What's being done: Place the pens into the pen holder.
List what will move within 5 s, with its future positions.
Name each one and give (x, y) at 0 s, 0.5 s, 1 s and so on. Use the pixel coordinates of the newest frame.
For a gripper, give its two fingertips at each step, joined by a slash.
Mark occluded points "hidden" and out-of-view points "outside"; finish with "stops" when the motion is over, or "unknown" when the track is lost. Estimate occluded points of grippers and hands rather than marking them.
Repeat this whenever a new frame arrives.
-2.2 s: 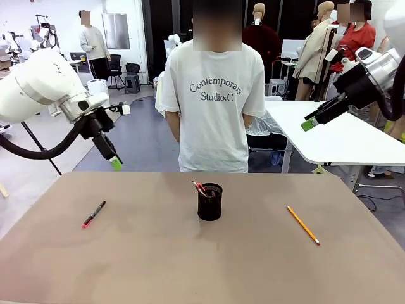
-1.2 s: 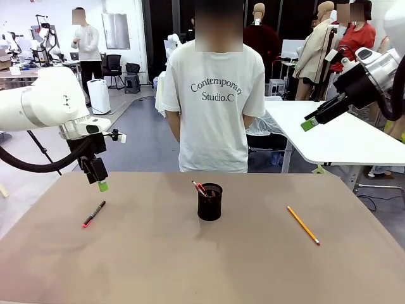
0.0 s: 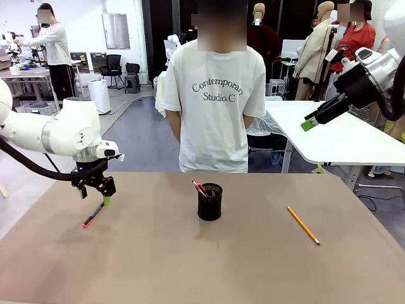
black and red pen: (94, 215) (94, 215) (94, 215) (94, 215) (94, 215) (98, 209) (109, 194) (121, 179) (131, 148) (125, 133) (121, 131)
robot's left gripper: (106, 205)/(85, 198) (110, 211)/(89, 204) (110, 213)/(90, 207) (111, 213)/(91, 208) (107, 211)/(96, 208) (101, 211)/(98, 210) (112, 206)/(109, 206) (129, 174)/(128, 175) (137, 137)/(136, 137) (128, 120)/(128, 119) (125, 121)/(126, 120)

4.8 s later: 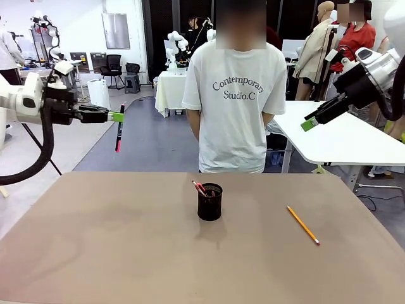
black and red pen: (120, 128) (123, 135) (153, 146) (195, 154) (203, 154) (211, 154) (216, 158) (211, 173) (212, 179) (212, 188) (211, 197)
robot's left gripper: (123, 118)/(123, 117) (127, 124)/(127, 123) (160, 139)/(160, 137) (202, 146)/(202, 144) (220, 141)/(220, 138) (224, 144)/(224, 141) (220, 153)/(220, 150) (215, 165)/(215, 163) (216, 167)/(215, 161) (213, 169)/(211, 154) (212, 170)/(209, 152)

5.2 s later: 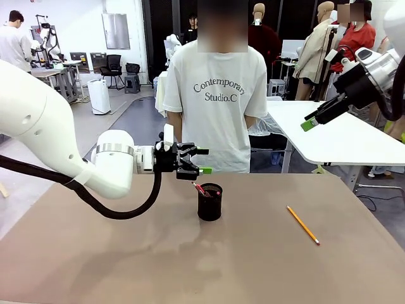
robot's left gripper: (212, 170)/(209, 152) (212, 170)/(209, 152) (207, 169)/(206, 150) (182, 160)/(185, 142) (158, 150)/(162, 134) (134, 152)/(142, 138) stops
robot's right gripper: (307, 121)/(303, 127) (307, 121)/(303, 127) (307, 121)/(303, 127) (307, 121)/(303, 127) (308, 121)/(303, 127) (308, 121)/(303, 127) (308, 121)/(303, 127) (308, 121)/(303, 127) (308, 121)/(303, 127) (308, 129)/(303, 137) (313, 153)/(306, 167)

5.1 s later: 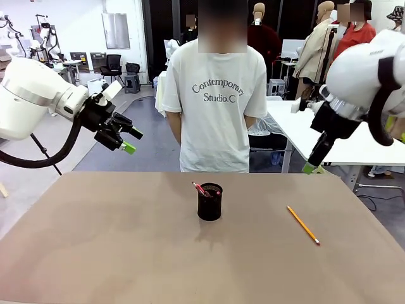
robot's right gripper: (314, 157)/(306, 171) (315, 173)/(300, 186) (314, 177)/(296, 188) (314, 178)/(296, 189) (315, 196)/(296, 208) (314, 203)/(295, 213) (314, 205)/(294, 214) (308, 211)/(287, 216) (305, 210)/(284, 215) (301, 210)/(280, 214) (300, 209)/(281, 214)

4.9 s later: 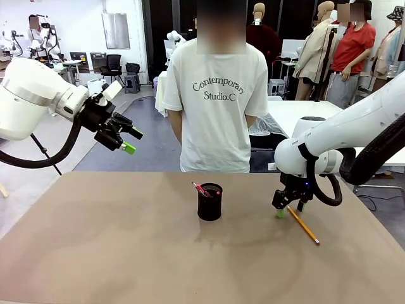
yellow pencil: (303, 225) (303, 225) (304, 225) (300, 225) (287, 215) (274, 190) (260, 161) (253, 150) (251, 148) (241, 153) (225, 158)
robot's right gripper: (301, 209)/(281, 214) (297, 211)/(285, 213) (292, 212)/(290, 212) (289, 213)/(288, 213) (275, 202)/(273, 202) (262, 173)/(261, 172) (256, 139)/(255, 139) (249, 128)/(249, 129) (249, 130)/(249, 130) (242, 135)/(242, 136) (225, 141)/(225, 142)

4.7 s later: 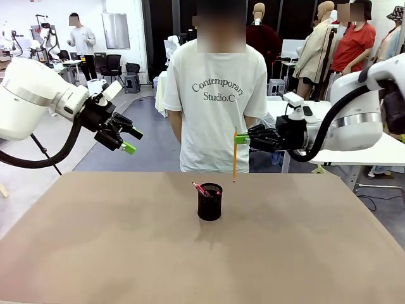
yellow pencil: (235, 155) (218, 160) (212, 165) (208, 177) (203, 190) stops
robot's right gripper: (235, 138)/(235, 139) (219, 144)/(219, 146) (212, 150)/(212, 151) (211, 149)/(212, 155) (214, 145)/(216, 159) (216, 145)/(220, 161) (216, 145)/(220, 162) (216, 145)/(220, 162) (224, 148)/(234, 165) (242, 137)/(254, 152) (268, 133)/(276, 146)

